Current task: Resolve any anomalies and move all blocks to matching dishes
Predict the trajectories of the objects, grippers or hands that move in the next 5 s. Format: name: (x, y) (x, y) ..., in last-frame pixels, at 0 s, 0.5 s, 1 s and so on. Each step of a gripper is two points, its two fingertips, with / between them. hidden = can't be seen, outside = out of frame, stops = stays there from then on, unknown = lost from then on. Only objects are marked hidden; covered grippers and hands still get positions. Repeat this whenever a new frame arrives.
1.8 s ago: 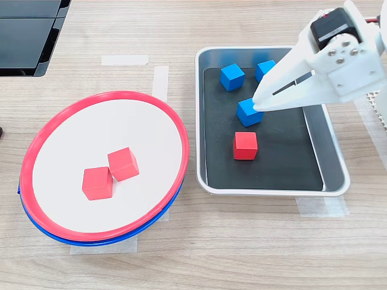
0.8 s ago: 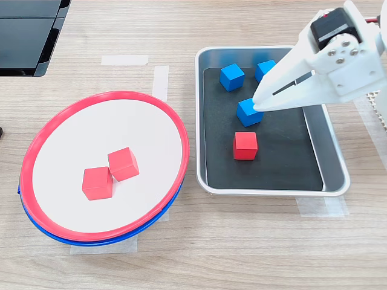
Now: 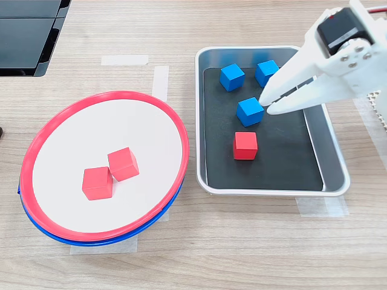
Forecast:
red-rimmed white bowl: (104, 166) (104, 166) (102, 166) (94, 165) (92, 163) (86, 155) (90, 126) (86, 115) (92, 59) (98, 31) (106, 44)
red cube: (97, 183) (97, 183) (95, 183) (87, 182) (86, 182) (81, 182) (80, 155) (73, 142) (75, 85) (79, 54) (89, 63)
red cube: (123, 164) (123, 164) (121, 164) (114, 162) (111, 161) (100, 157) (100, 137) (95, 126) (98, 73) (103, 46) (109, 58)
gripper: (273, 92)/(272, 91) (227, 90)/(222, 89) (182, 133)/(168, 136) (168, 147)/(158, 151) (166, 141)/(165, 141) (148, 85)/(147, 85) (156, 83)/(156, 83) (161, 75)/(161, 75) (168, 28)/(168, 28) (172, 8)/(172, 8) (168, 34)/(168, 34)

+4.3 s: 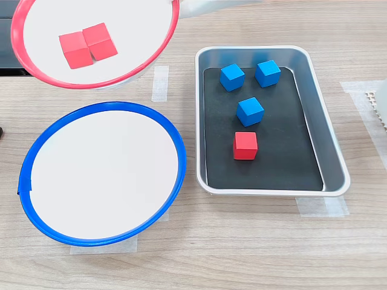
red-rimmed white bowl: (95, 25) (102, 38) (110, 51) (109, 57) (129, 60) (140, 58) (112, 59) (116, 61) stops
red cube: (76, 50) (85, 60) (95, 69) (92, 73) (110, 73) (125, 76) (98, 79) stops
red cube: (100, 42) (107, 53) (113, 65) (111, 72) (129, 74) (143, 74) (117, 76) stops
gripper: (172, 2)/(171, 2) (164, 26)/(163, 25) (166, 48)/(165, 48) (165, 62)/(165, 62) (192, 62)/(189, 61) (191, 55)/(187, 55) (162, 63)/(155, 61) (195, 58)/(179, 58) (249, 67)/(233, 73) (264, 106)/(247, 114) (248, 103)/(246, 104)

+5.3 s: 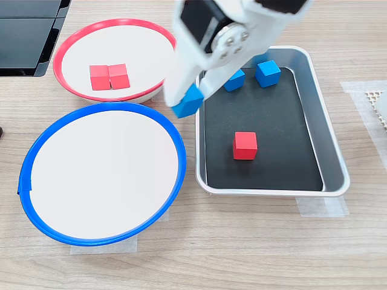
red cube: (245, 146) (245, 146) (245, 146) (245, 146) (225, 135) (174, 110) (123, 84) stops
blue cube: (186, 100) (127, 153) (92, 184) stops
blue cube: (232, 77) hidden (232, 77) (232, 77) (232, 77) (232, 77) (232, 77) (232, 77) (232, 78) (227, 78) (189, 93)
gripper: (189, 102)/(187, 103) (156, 154)/(140, 161) (248, 104)/(242, 118) (251, 128)/(247, 144) (244, 133)/(243, 136) (174, 56)/(172, 56) (139, 67)/(121, 72) (237, 47)/(227, 50) (239, 66)/(226, 73) (235, 77)/(233, 78) (186, 104)/(184, 105)

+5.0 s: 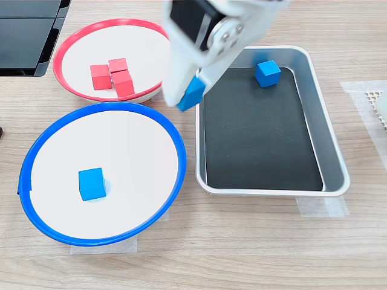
blue cube: (189, 93) (123, 195) (118, 189) (115, 185) stops
blue cube: (268, 74) (268, 74) (268, 74) (268, 74) (267, 75) (233, 92) (149, 133) (119, 150) (122, 156) (122, 160) (122, 160)
gripper: (186, 104)/(184, 105) (135, 155)/(123, 162) (243, 59)/(242, 59) (277, 52)/(263, 59) (275, 64)/(261, 71) (267, 73)/(264, 75) (158, 104)/(156, 104) (118, 141)/(103, 145) (111, 68)/(109, 67) (229, 42)/(229, 42) (255, 79)/(255, 79)

